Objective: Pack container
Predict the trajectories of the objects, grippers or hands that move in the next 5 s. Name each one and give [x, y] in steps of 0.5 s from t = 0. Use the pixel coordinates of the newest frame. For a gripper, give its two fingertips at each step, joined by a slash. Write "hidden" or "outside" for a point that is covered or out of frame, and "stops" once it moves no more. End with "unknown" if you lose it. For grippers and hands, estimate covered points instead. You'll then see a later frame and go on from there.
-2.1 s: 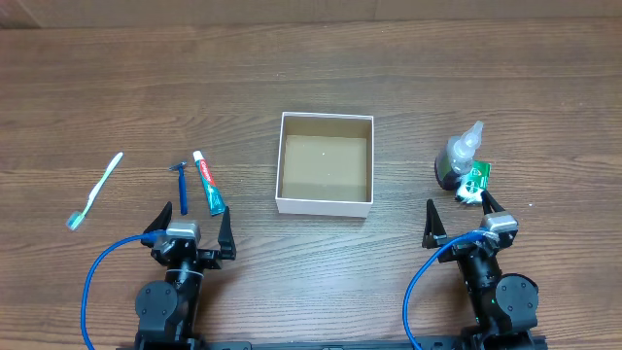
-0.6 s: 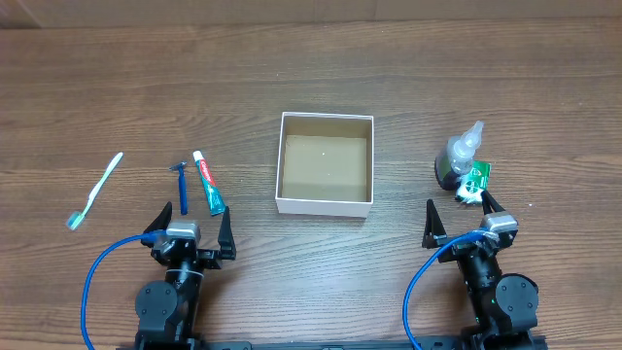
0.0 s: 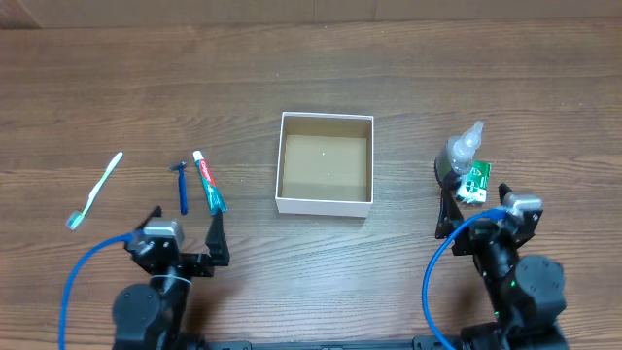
clear pump bottle with dark liquid: [457, 159] [457, 159] [457, 159] [457, 159] [454, 148] [413, 131] [314, 136] [312, 141] stops
green soap packet: [473, 182] [473, 182] [473, 182] [473, 182] [473, 182] [473, 182] [473, 182] [473, 182] [473, 182] [473, 182] [454, 167]
robot's left gripper: [165, 210]/[219, 211] [153, 196]/[211, 194] stops
robot's right gripper: [445, 193]/[500, 190] [461, 131]/[518, 137] [444, 147]/[492, 151] [447, 152]/[484, 155] [453, 153]/[473, 155] [395, 103]/[419, 98] [307, 132]/[327, 130] [308, 129]/[349, 125] [494, 148]/[543, 167] [460, 172]/[505, 180] [457, 180]/[494, 186]

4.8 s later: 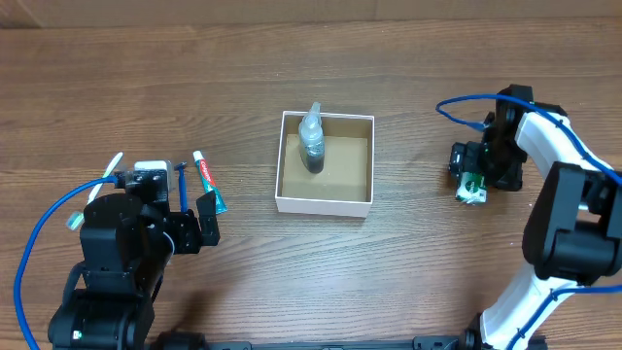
green soap packet: [473, 182] [432, 151] [391, 120] [358, 145] [349, 155] stops
red and teal toothpaste tube: [209, 183] [209, 183] [209, 183] [209, 183] [209, 183] [209, 183] [209, 181] [212, 175] [228, 159] [288, 171] [328, 179]
robot's left gripper: [153, 198]/[212, 195] [154, 198]/[212, 196] [153, 197]/[212, 195] [153, 197]/[212, 195] [153, 197]/[212, 195] [156, 205]/[210, 188] [199, 204]/[239, 184] [217, 192]/[218, 191] [246, 141]/[246, 141] [315, 159]/[315, 159] [299, 154]/[325, 170]
robot's right gripper: [454, 177]/[497, 185] [465, 180]/[485, 183] [412, 112]/[437, 111] [346, 131]/[368, 132] [356, 121]/[389, 123] [460, 167]/[499, 180] [452, 168]/[490, 180] [451, 168]/[491, 180] [451, 167]/[491, 179] [451, 166]/[491, 178] [512, 165]/[547, 192]

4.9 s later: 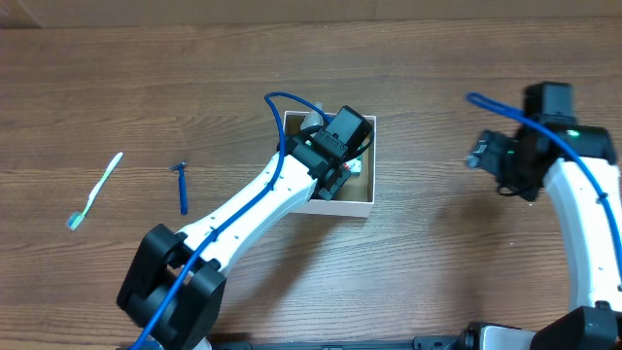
blue razor: [182, 187] [182, 187] [182, 187] [198, 165] hidden hidden [344, 192] stops
green and white toothbrush: [95, 192] hidden hidden hidden [95, 192] [95, 192] [95, 192] [97, 191] [105, 173] [120, 128] [340, 155]
robot's left gripper: [305, 161]/[326, 178] [115, 170]/[173, 144] [166, 191]/[208, 174] [195, 190]/[195, 190] [295, 137]/[295, 137] [301, 155]/[326, 171] [61, 185]/[110, 165] [81, 193]/[124, 180] [105, 190]/[109, 189] [120, 127]/[121, 127] [349, 147]/[349, 147]
robot's right gripper: [475, 162]/[514, 181] [487, 161]/[532, 186] stops

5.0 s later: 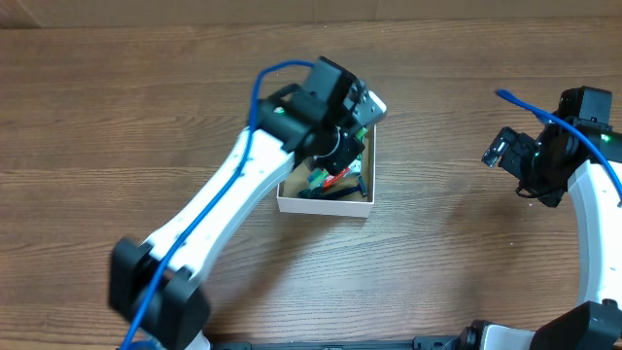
green and white toothbrush: [340, 155] [338, 186] stops
robot's left gripper: [349, 147]/[349, 147] [312, 137]/[348, 164] [131, 97]/[189, 85] [130, 142]/[197, 139] [148, 260]/[208, 260] [148, 260]/[208, 260] [149, 260]/[208, 260] [151, 256]/[210, 256] [170, 196]/[226, 206] [174, 202]/[228, 212] [174, 202]/[228, 212]
robot's right gripper: [487, 159]/[532, 185] [486, 160]/[531, 185] [422, 89]/[474, 89] [466, 129]/[528, 134] [469, 222]/[527, 229] [441, 207]/[495, 200] [429, 204]/[483, 191] stops

